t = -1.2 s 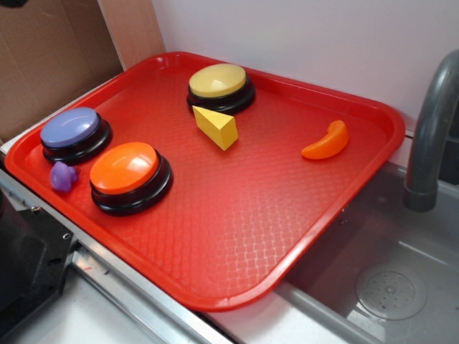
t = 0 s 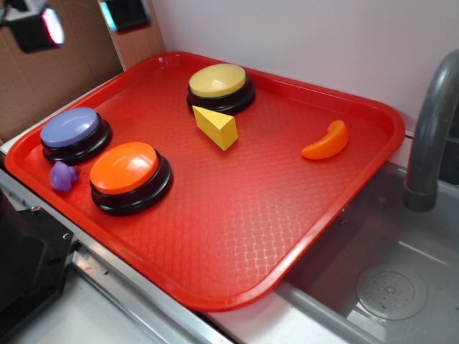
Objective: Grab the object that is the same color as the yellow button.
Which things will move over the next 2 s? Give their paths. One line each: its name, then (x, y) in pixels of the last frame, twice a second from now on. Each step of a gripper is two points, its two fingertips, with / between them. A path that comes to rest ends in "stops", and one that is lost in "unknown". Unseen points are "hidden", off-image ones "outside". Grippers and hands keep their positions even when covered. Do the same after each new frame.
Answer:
robot's right gripper: (71, 53)/(141, 37) (144, 86)/(201, 60) (187, 118)/(236, 93) (204, 140)/(251, 117) (217, 142)/(251, 126)

